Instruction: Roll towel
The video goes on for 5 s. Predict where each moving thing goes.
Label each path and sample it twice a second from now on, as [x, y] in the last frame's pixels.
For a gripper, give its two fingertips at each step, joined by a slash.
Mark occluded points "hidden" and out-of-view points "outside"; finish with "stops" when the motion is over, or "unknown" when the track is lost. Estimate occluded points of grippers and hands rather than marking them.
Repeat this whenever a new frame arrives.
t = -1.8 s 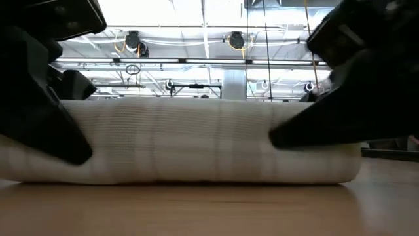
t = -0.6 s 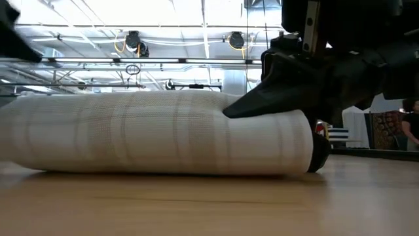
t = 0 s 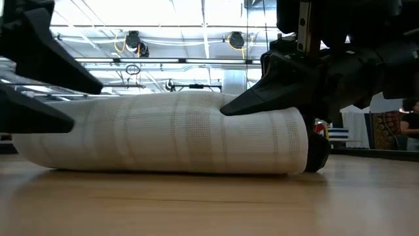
rolled cream striped towel: [161, 133] [181, 136] [191, 138] [199, 140] [202, 140] [203, 139] [204, 138] [203, 138] [201, 141] stops
robot's left gripper: [100, 90]/[68, 125] [133, 131]/[113, 164] [133, 155]/[118, 172] [128, 164]/[113, 171] [142, 151]/[133, 145] [144, 148]/[137, 137] [164, 120]/[147, 93] [180, 46]/[146, 20] [158, 91]/[154, 89] [156, 124]/[155, 124] [156, 124]/[155, 124]
robot's right gripper: [243, 152]/[245, 160] [243, 151]/[245, 159] [273, 144]/[271, 168] [327, 51]/[297, 85] [303, 81]/[281, 97] [274, 147]/[268, 138] [278, 156]/[272, 149] [279, 158]/[273, 152] [278, 157]/[271, 151] [284, 127]/[276, 130] [227, 13]/[232, 37]

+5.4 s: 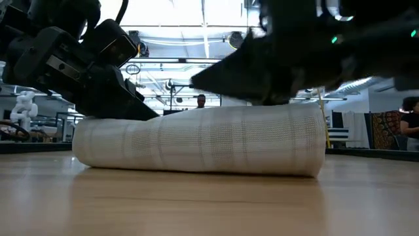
rolled cream striped towel: [200, 141] [198, 149] [199, 147] stops
robot's left gripper: [155, 125]/[155, 125] [153, 136]/[153, 136] [158, 115]/[158, 114] [172, 18]/[172, 18] [158, 60]/[158, 60] [136, 83]/[136, 83] [129, 79]/[129, 79] [118, 79]/[118, 79] [106, 71]/[106, 71] [103, 58]/[103, 57] [109, 60]/[109, 60]
robot's right gripper: [197, 81]/[198, 82] [188, 136]/[188, 136] [187, 113]/[187, 113] [231, 21]/[231, 21] [315, 60]/[315, 60] [335, 78]/[335, 78] [337, 67]/[337, 67] [344, 46]/[344, 46] [341, 52]/[341, 52] [340, 56]/[340, 56] [341, 55]/[341, 55]

